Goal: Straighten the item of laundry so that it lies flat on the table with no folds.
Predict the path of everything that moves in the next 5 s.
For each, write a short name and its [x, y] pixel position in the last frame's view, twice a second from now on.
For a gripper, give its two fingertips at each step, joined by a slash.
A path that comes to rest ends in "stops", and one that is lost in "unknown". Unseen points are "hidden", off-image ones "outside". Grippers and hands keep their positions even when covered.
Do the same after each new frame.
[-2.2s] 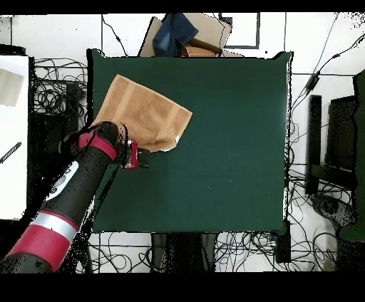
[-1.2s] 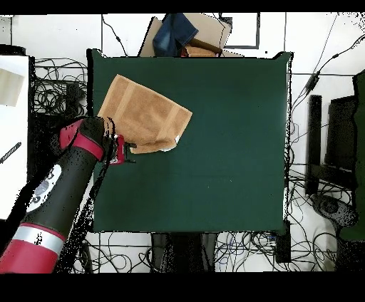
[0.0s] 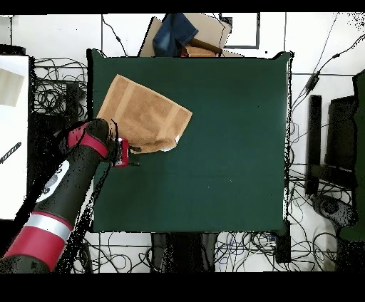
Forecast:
gripper: [140, 151]/[140, 161] [138, 150]/[138, 160] [136, 147]/[137, 157] [137, 147]/[137, 157] [139, 150]/[139, 150] [140, 151]/[140, 151] [140, 150]/[140, 151] [140, 146]/[140, 156] [140, 146]/[140, 156] [137, 145]/[137, 155] [130, 143]/[129, 154]

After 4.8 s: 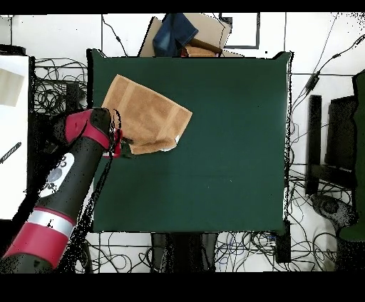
gripper: [131, 143]/[130, 154] [126, 137]/[125, 148] [124, 131]/[123, 142] [121, 129]/[121, 140] [120, 130]/[120, 141] [123, 132]/[122, 143] [130, 133]/[128, 144] [135, 134]/[133, 145] [137, 138]/[136, 148] [136, 136]/[134, 146] [132, 133]/[131, 144]

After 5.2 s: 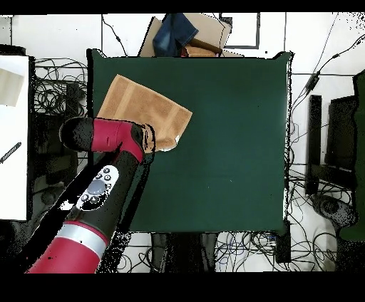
gripper: [132, 133]/[131, 144] [136, 140]/[134, 151] [139, 144]/[136, 155] [140, 146]/[138, 157] [142, 148]/[139, 158] [143, 150]/[141, 160] [143, 150]/[141, 160] [143, 149]/[141, 159] [143, 147]/[141, 157] [143, 149]/[142, 151] [142, 149]/[142, 149]

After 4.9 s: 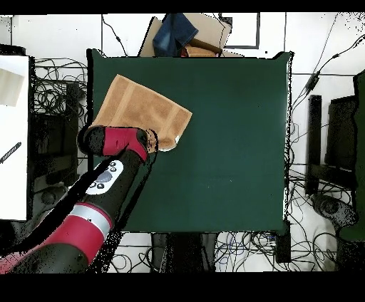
tan towel: [139, 118] [141, 119] [152, 125] [176, 138] [194, 147] [200, 149] stops
gripper: [142, 149]/[142, 149] [142, 149]/[142, 149] [175, 153]/[175, 153] [214, 161]/[214, 161] [234, 169]/[234, 169] [239, 168]/[239, 168] [239, 168]/[239, 168] [240, 167]/[240, 171] [240, 166]/[241, 176] stops

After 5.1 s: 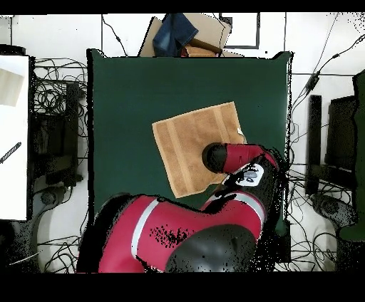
gripper: [240, 165]/[240, 175] [241, 158]/[241, 168] [243, 150]/[243, 160] [242, 148]/[242, 158] [252, 148]/[253, 159] [251, 146]/[252, 158] [248, 146]/[249, 158] [244, 149]/[245, 160] [238, 150]/[239, 161] [235, 151]/[237, 162] [238, 149]/[239, 159]

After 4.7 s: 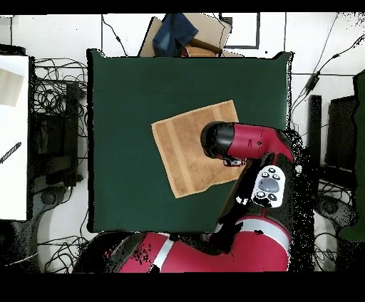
gripper: [236, 151]/[237, 161] [238, 148]/[239, 159] [234, 149]/[236, 160] [230, 151]/[232, 161] [232, 150]/[233, 161] [233, 151]/[234, 161] [231, 151]/[233, 161] [236, 147]/[238, 157] [238, 147]/[240, 157] [243, 149]/[244, 160] [248, 149]/[249, 160]

